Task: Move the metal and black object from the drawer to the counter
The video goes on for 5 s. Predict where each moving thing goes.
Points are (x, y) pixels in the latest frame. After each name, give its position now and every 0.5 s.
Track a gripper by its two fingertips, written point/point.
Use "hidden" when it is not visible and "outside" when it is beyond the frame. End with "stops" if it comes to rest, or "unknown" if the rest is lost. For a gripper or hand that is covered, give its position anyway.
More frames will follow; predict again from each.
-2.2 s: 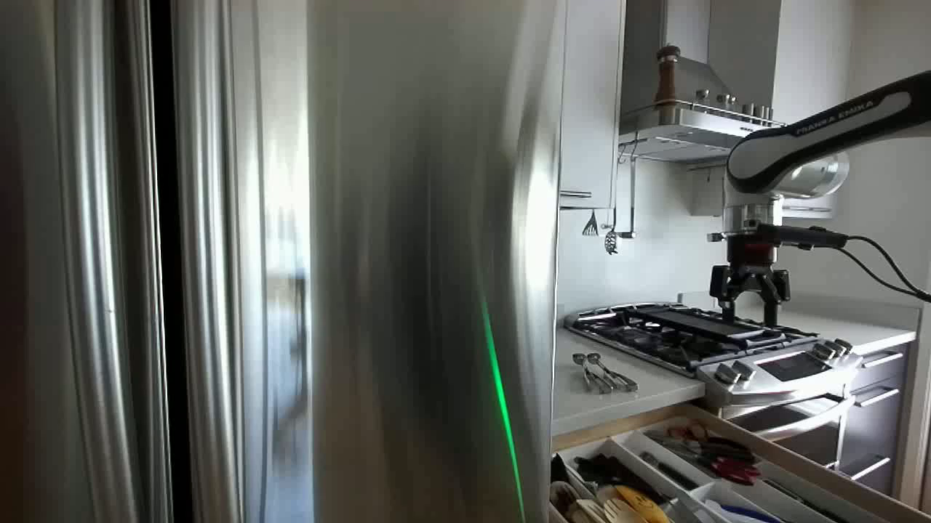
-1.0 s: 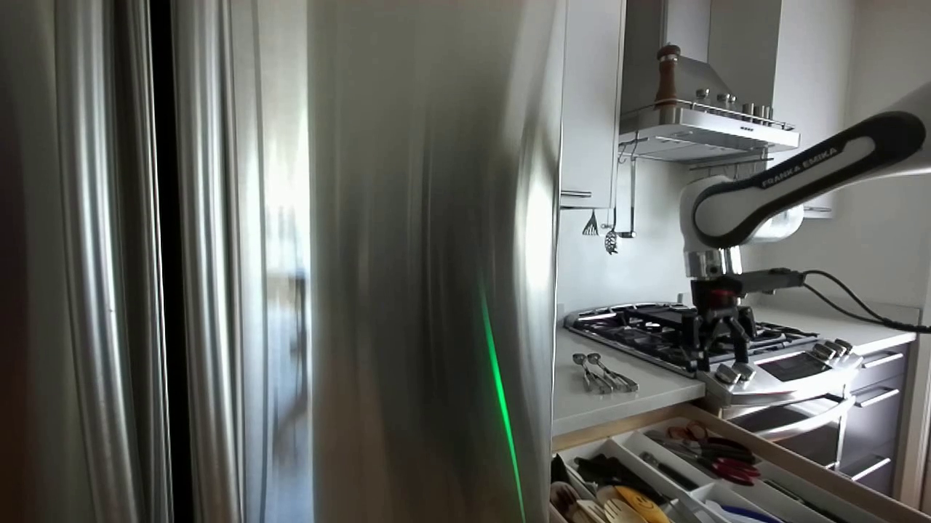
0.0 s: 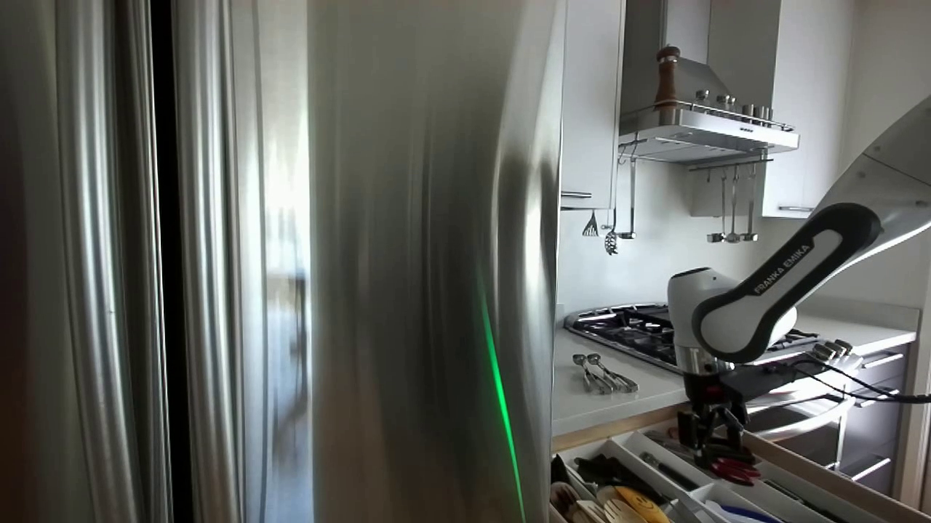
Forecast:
metal spatula with black handle: (660, 500) (660, 500) (660, 500) (660, 500) (660, 500) (660, 500) (660, 501) (662, 494) (667, 472) (669, 449) (661, 429)
gripper: (734, 449)/(704, 466) (727, 459)/(695, 475) (706, 483)/(678, 493) (692, 497)/(671, 504) (685, 506)/(669, 512) (685, 513)/(674, 517) (679, 517)/(677, 518) (678, 511)/(676, 512) (683, 490)/(681, 491) (674, 454)/(672, 455) (668, 441)/(666, 441)

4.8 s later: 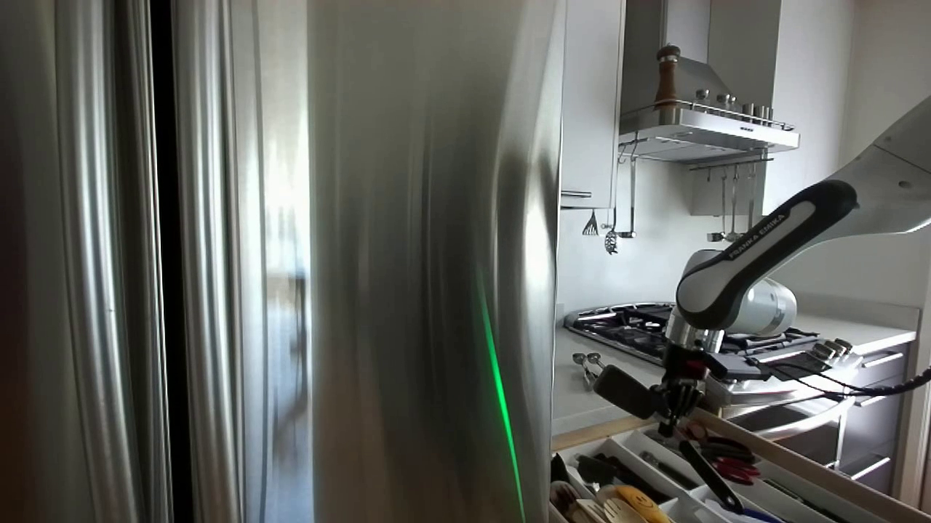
metal spatula with black handle: (665, 431) (635, 397) (593, 345) (556, 330) hidden hidden hidden hidden hidden hidden hidden
gripper: (666, 436)/(665, 436) (657, 428)/(656, 428) (595, 348)/(594, 347) (550, 342)/(549, 341) (539, 361)/(538, 360) (538, 372)/(533, 367) (542, 378)/(537, 373) (546, 377)/(536, 369) (535, 363)/(525, 356) (525, 362)/(512, 355) (522, 365)/(510, 361)

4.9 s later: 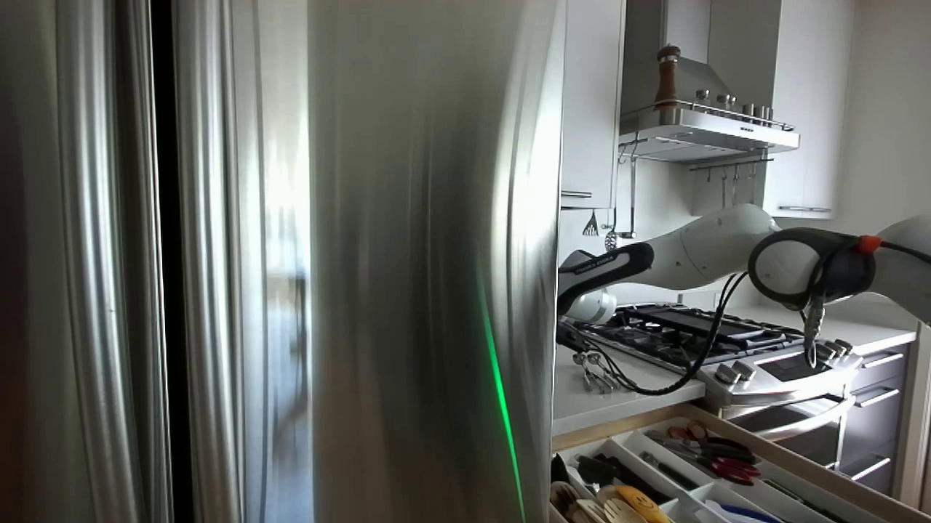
metal spatula with black handle: hidden hidden hidden hidden hidden hidden hidden (542, 345) (541, 357) (540, 369) (540, 376)
gripper: (522, 363)/(509, 358) (519, 368)/(506, 362) (510, 371)/(500, 367) (503, 369)/(499, 367) (508, 357)/(508, 356) (530, 355)/(529, 355) (536, 351)/(535, 351) (552, 340)/(551, 340) (552, 351)/(552, 352) (555, 349)/(548, 358) (555, 347)/(547, 359)

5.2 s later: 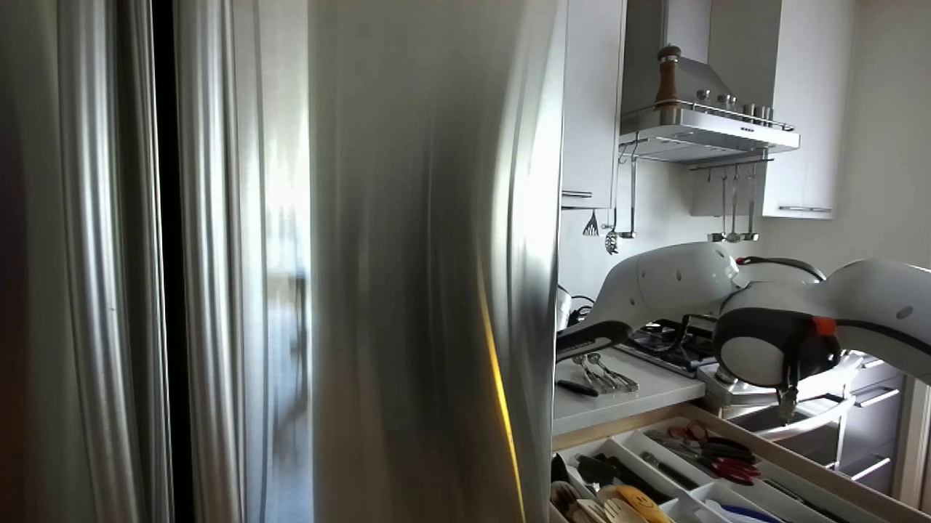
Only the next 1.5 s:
gripper: (553, 346)/(542, 358) (558, 322)/(535, 339) (556, 321)/(531, 329) (573, 312)/(548, 311)

